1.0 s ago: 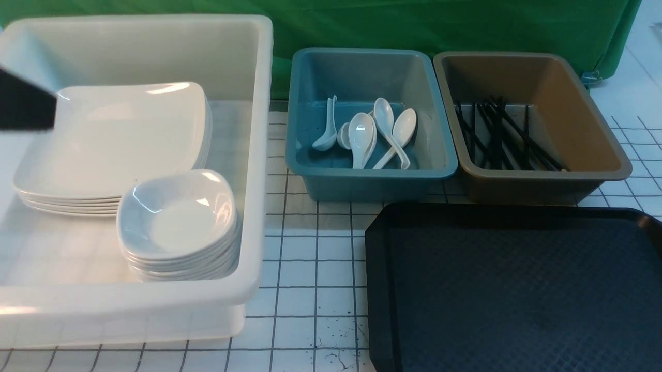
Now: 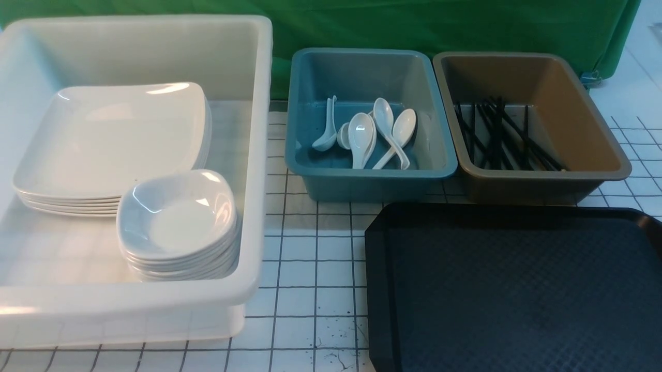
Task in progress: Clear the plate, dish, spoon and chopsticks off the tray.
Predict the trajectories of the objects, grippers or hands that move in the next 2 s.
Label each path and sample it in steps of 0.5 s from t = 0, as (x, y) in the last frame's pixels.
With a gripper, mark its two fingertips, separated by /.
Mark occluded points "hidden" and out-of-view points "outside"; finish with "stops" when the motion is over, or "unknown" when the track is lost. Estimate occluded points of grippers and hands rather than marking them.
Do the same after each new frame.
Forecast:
robot's left gripper: outside outside (8, 317)/(10, 317) (15, 328)/(16, 328) (15, 328)/(17, 328)

